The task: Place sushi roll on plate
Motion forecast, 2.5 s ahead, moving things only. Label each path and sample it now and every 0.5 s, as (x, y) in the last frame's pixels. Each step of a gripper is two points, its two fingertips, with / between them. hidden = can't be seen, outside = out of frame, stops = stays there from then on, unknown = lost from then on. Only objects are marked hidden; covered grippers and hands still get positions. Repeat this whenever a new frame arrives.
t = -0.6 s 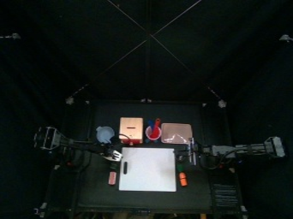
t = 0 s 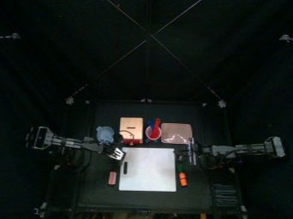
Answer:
dark green sushi roll: (119, 164) (140, 156) (159, 149) (171, 141) (175, 139) (177, 139)
robot's left gripper: (121, 154)/(127, 158) (139, 151)/(141, 157) (159, 142)/(161, 149) (171, 133)/(173, 141) (175, 130)/(178, 138) (174, 128)/(178, 136)

